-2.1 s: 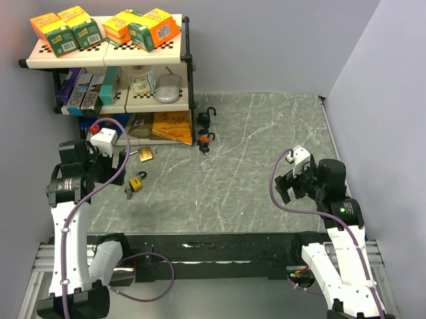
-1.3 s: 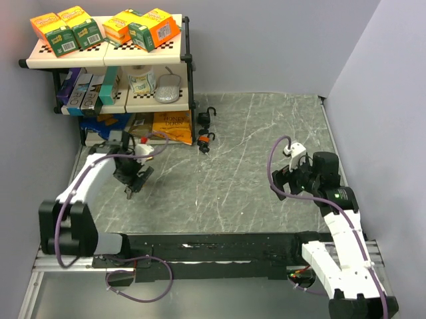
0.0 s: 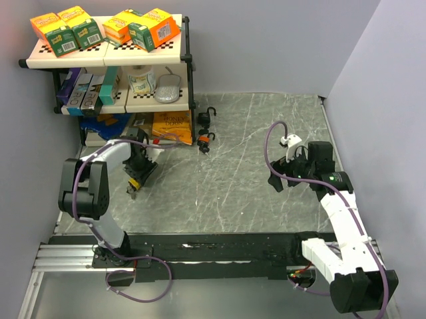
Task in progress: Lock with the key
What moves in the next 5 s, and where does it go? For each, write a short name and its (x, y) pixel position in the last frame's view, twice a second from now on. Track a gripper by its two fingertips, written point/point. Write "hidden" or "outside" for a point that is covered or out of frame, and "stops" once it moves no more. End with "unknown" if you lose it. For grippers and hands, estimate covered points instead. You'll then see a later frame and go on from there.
yellow padlock: (135, 181) (167, 150) (210, 141) (244, 133) (254, 126) (256, 125) (245, 149) (238, 166) (232, 178) (231, 181) (230, 185)
small keys: (131, 191) (167, 162) (211, 152) (244, 144) hidden hidden hidden hidden hidden hidden hidden
robot's left gripper: (136, 178)/(143, 184) (162, 144)/(172, 145) (205, 138)/(214, 135) (240, 131)/(248, 127) (250, 129)/(258, 124) (252, 129)/(259, 123) (222, 117)/(236, 110) (205, 153)/(207, 175) (216, 181)/(215, 193) (216, 185)/(216, 186) (215, 189)/(215, 189)
robot's right gripper: (269, 181)/(287, 170) (264, 163)/(283, 156) (259, 147)/(277, 143) (245, 144)/(264, 138) (247, 132)/(261, 129) (250, 130)/(257, 128) (245, 148)/(251, 144) (238, 175)/(240, 168) (233, 184)/(234, 177) (232, 186)/(233, 179) (232, 176)/(237, 163)

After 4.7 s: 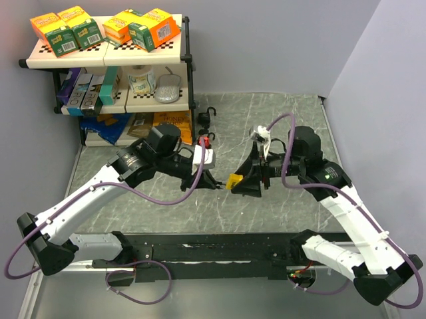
yellow padlock: (230, 182) (230, 186) (235, 174) (238, 165) (237, 165) (236, 166) (236, 168) (228, 171) (226, 171) stops
small keys: hidden (244, 193) (249, 179) (253, 169) hidden hidden hidden (238, 177) stops
robot's left gripper: (216, 186)/(216, 186) (216, 188)/(216, 188) (220, 170)/(220, 170) (224, 166)/(224, 166) (225, 167)/(225, 167) (227, 170)/(227, 170) (229, 172)/(229, 172) (217, 170)/(217, 170) (217, 171)/(217, 171) (215, 173)/(215, 173) (214, 174)/(214, 174)
robot's right gripper: (231, 190)/(233, 175) (234, 170)/(241, 158) (246, 179)/(251, 154) (240, 184)/(241, 161) (236, 175)/(236, 165) (231, 177)/(231, 168) (230, 179)/(230, 170) (241, 173)/(242, 155) (239, 181)/(238, 168) (237, 176)/(237, 170) (234, 176)/(234, 173)

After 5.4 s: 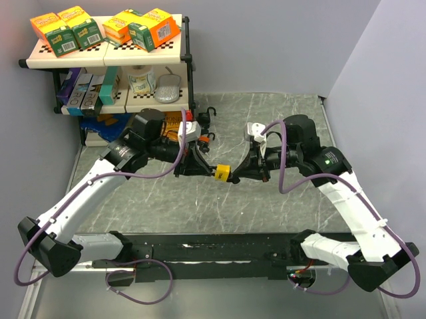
yellow padlock: (222, 173) (212, 169) (214, 173) (212, 177) (210, 175) (210, 172) (211, 168) (215, 159) (224, 164) (228, 170) (232, 175)
small keys: (234, 178) (251, 170) (287, 146) (299, 136) (300, 129) (296, 129) (293, 130) hidden (292, 128) stops
robot's left gripper: (211, 172)/(211, 172) (202, 170)/(202, 170) (205, 174)/(205, 175) (204, 178)/(204, 178) (201, 175)/(201, 175) (201, 173)/(201, 173) (202, 170)/(202, 170) (207, 160)/(207, 160) (215, 165)/(215, 165) (222, 174)/(222, 174) (223, 176)/(223, 176)
robot's right gripper: (234, 174)/(234, 174) (254, 167)/(254, 167) (290, 145)/(290, 145) (302, 134)/(302, 134) (304, 123)/(304, 123) (290, 123)/(290, 123) (285, 126)/(291, 123) (279, 118)/(294, 103) (249, 178)/(253, 161) (240, 183)/(240, 179) (237, 184)/(237, 183)

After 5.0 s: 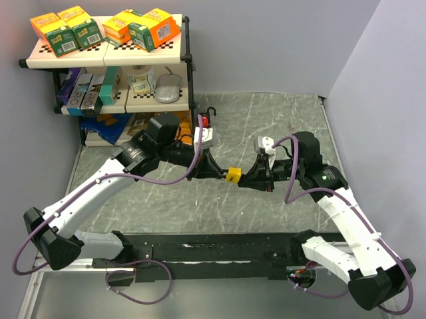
yellow padlock: (232, 175) (230, 181) (230, 184) (230, 183) (229, 185) (231, 179) (233, 173) (234, 170) hidden (257, 144) hidden
robot's left gripper: (223, 176)/(223, 176) (222, 181)/(222, 181) (223, 184)/(223, 184) (223, 184)/(223, 184) (221, 186)/(221, 186) (222, 179)/(223, 179) (229, 172)/(229, 172) (229, 169)/(229, 169) (230, 168)/(230, 168) (200, 138)/(212, 146) (179, 125)/(195, 135)
robot's right gripper: (238, 184)/(238, 183) (234, 190)/(234, 190) (233, 193)/(233, 193) (232, 194)/(232, 194) (232, 195)/(232, 195) (244, 185)/(251, 161) (234, 179)/(240, 152) (231, 176)/(234, 155) (232, 173)/(234, 157) (254, 150)/(262, 140) (270, 135)/(280, 132)

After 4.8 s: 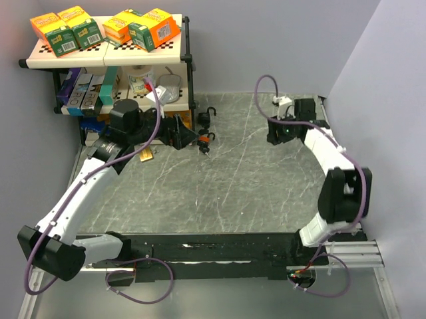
orange padlock with keys: (205, 140) (205, 140) (205, 140) (205, 140) (205, 140) (205, 140) (205, 140) hidden hidden hidden (211, 163)
robot's left gripper: (183, 125)/(199, 135) (176, 126)/(193, 136) (176, 129)/(192, 137) (174, 127)/(190, 135) (165, 124)/(181, 131) (159, 144)/(176, 150) (192, 156)/(208, 165) (200, 145)/(215, 151) (197, 145)/(214, 150) (198, 142)/(214, 146) (205, 155)/(214, 158)
robot's right gripper: (267, 140)/(277, 136) (270, 131)/(279, 129) (270, 129)/(280, 127) (268, 130)/(283, 129) (270, 116)/(288, 114) (238, 120)/(258, 117) (259, 134)/(278, 135) (263, 138)/(283, 139) stops

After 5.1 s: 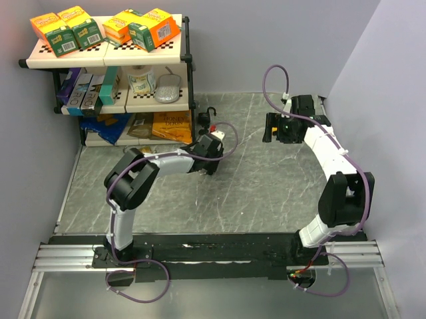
orange padlock with keys: (211, 163) (210, 162) (213, 158) (225, 133) (243, 103) (252, 102) (256, 101) (260, 103) (265, 108) (255, 136) (242, 168)
robot's left gripper: (205, 161)/(214, 165) (202, 162)/(218, 168) (207, 161)/(214, 163) (226, 126)/(235, 126) (239, 104)/(247, 101) (247, 105)/(254, 101) (253, 102)/(259, 98) (252, 105)/(258, 100) (238, 121)/(252, 112) (213, 131)/(223, 147) (220, 157)/(220, 177)
robot's right gripper: (264, 140)/(284, 141) (265, 140)/(285, 141) (264, 139)/(284, 140) (267, 114)/(288, 107) (252, 123)/(271, 117) (244, 110)/(264, 104) (247, 105)/(264, 102) (250, 105)/(254, 104) (259, 113)/(266, 111) (249, 150)/(252, 144) (243, 175)/(243, 168)

